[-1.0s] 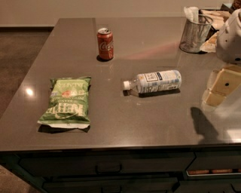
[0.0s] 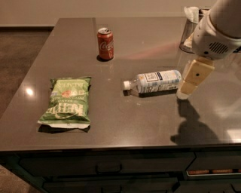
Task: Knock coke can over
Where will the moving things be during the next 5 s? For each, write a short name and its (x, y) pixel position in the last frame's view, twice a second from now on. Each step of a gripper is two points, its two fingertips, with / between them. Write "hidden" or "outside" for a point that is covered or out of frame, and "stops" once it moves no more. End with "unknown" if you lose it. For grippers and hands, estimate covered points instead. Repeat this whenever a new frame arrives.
red coke can: (105, 44) (105, 44) (105, 44) (105, 44) (105, 44) (105, 44) (105, 44) (105, 44) (103, 43) (109, 39) (117, 41)
robot gripper: (182, 97)/(186, 70) (162, 83)/(167, 61) (142, 70)/(148, 51) (123, 58)/(130, 43) (112, 53)/(119, 39) (104, 50)/(110, 36) (100, 47)/(105, 36) (96, 44)/(100, 35) (93, 41)/(97, 34) (99, 39)/(102, 31) (107, 42)/(108, 34)

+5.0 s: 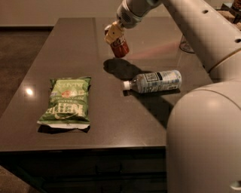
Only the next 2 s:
red coke can: (117, 41) (124, 50) (127, 54) (126, 56) (123, 60)
robot gripper: (107, 42)/(108, 34) (114, 51)/(115, 42) (119, 58)/(119, 48) (120, 63)/(120, 51) (120, 68)/(120, 55)

